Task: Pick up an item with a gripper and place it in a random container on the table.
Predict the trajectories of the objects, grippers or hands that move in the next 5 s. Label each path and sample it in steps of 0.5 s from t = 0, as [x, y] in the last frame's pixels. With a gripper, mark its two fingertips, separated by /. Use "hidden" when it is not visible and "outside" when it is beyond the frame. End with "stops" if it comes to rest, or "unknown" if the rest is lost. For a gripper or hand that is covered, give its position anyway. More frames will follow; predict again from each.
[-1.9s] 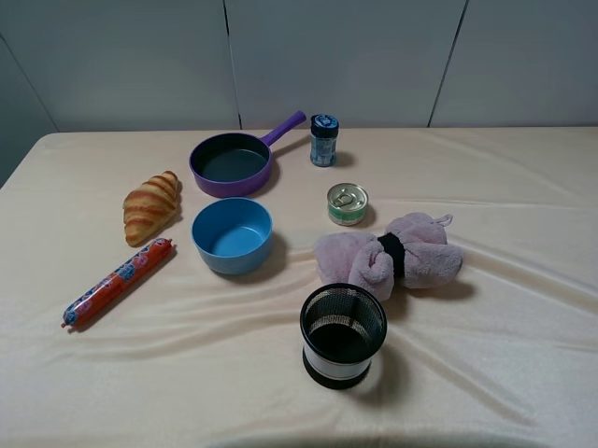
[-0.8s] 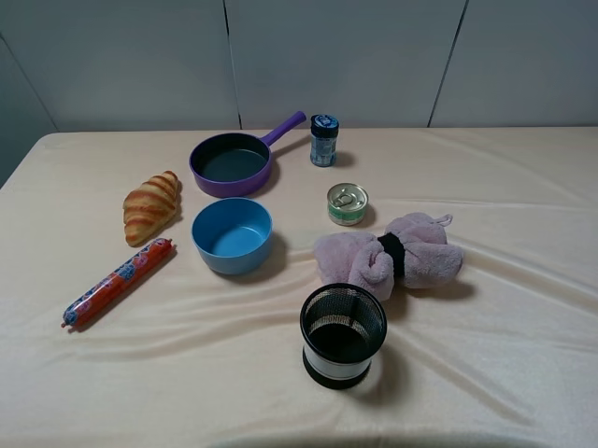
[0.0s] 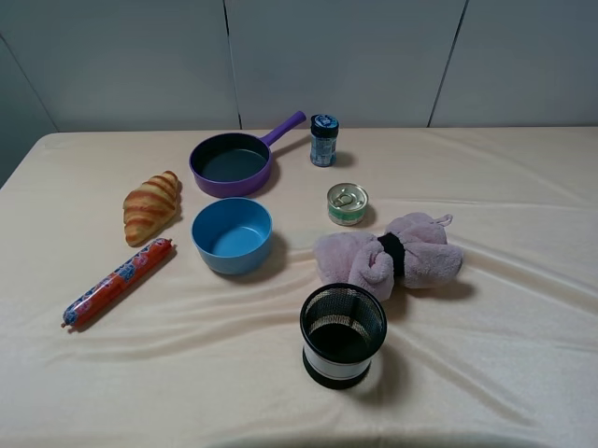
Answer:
black robot gripper: outside outside outside [549, 69]/[566, 63] [504, 81]/[521, 75] [446, 99]/[465, 92] [406, 123]/[425, 114] [382, 134]/[402, 124] [364, 157]/[384, 146] [346, 181]/[367, 167] [338, 203]/[362, 186]

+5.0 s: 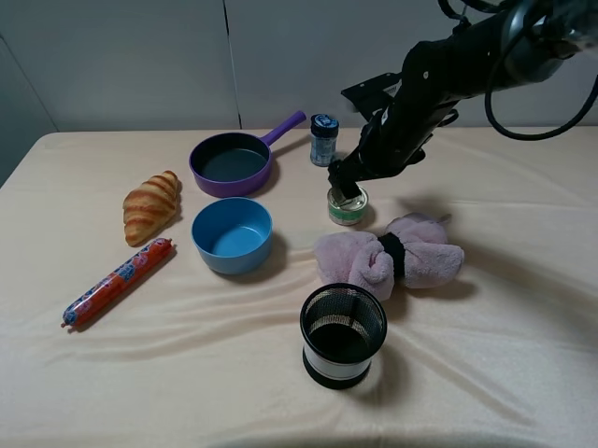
small green tin can: [348, 204] [348, 204] [348, 204] [348, 204] [352, 202] [353, 200] [354, 192] [354, 184] [359, 171] [369, 169] [378, 170]
black robot gripper: [338, 203]/[362, 186] [336, 212]/[360, 193] [334, 216]/[359, 196] [332, 215]/[361, 195] [336, 213]/[366, 194] [337, 210]/[367, 193] [337, 203]/[368, 185] [336, 195]/[369, 177] [341, 181]/[375, 164] [349, 180]/[386, 161] [356, 181]/[396, 160]

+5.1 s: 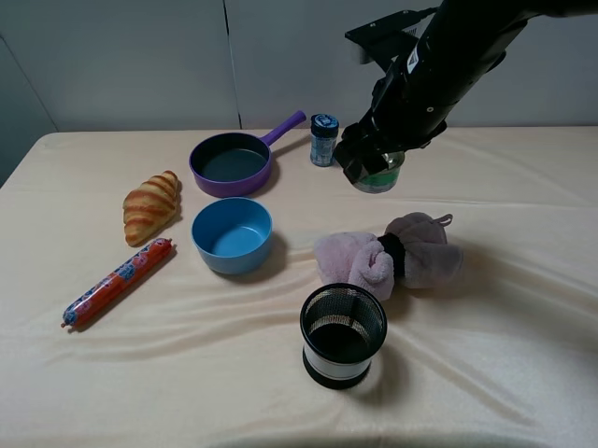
small green tin can: [378, 169] [354, 196] [332, 225] [357, 266] [357, 306] [350, 320] [346, 319] [345, 323] [344, 326] [336, 338] [336, 338]
black robot gripper: [356, 181]/[397, 160] [330, 211]/[374, 186] [307, 244]/[352, 214] [327, 289]/[377, 257] [328, 336]/[376, 294] [323, 349]/[369, 307] [319, 350]/[365, 306] [319, 351]/[365, 305] [320, 352]/[365, 305] [321, 353]/[366, 304] [325, 353]/[368, 306]

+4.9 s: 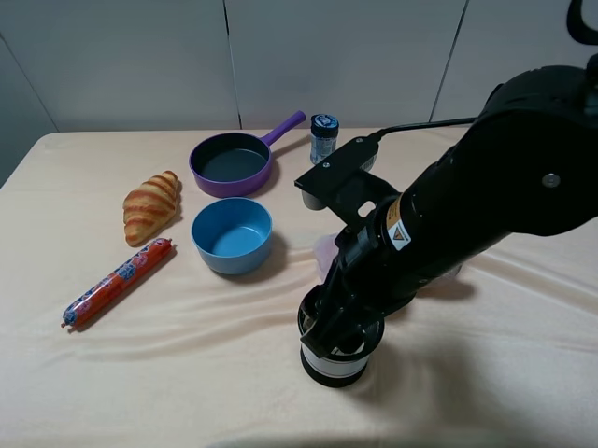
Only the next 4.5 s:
black robot gripper: [321, 353]/[366, 304] [342, 355]/[380, 314] [433, 326]/[464, 293] [566, 277]/[575, 252] outside outside outside outside outside outside

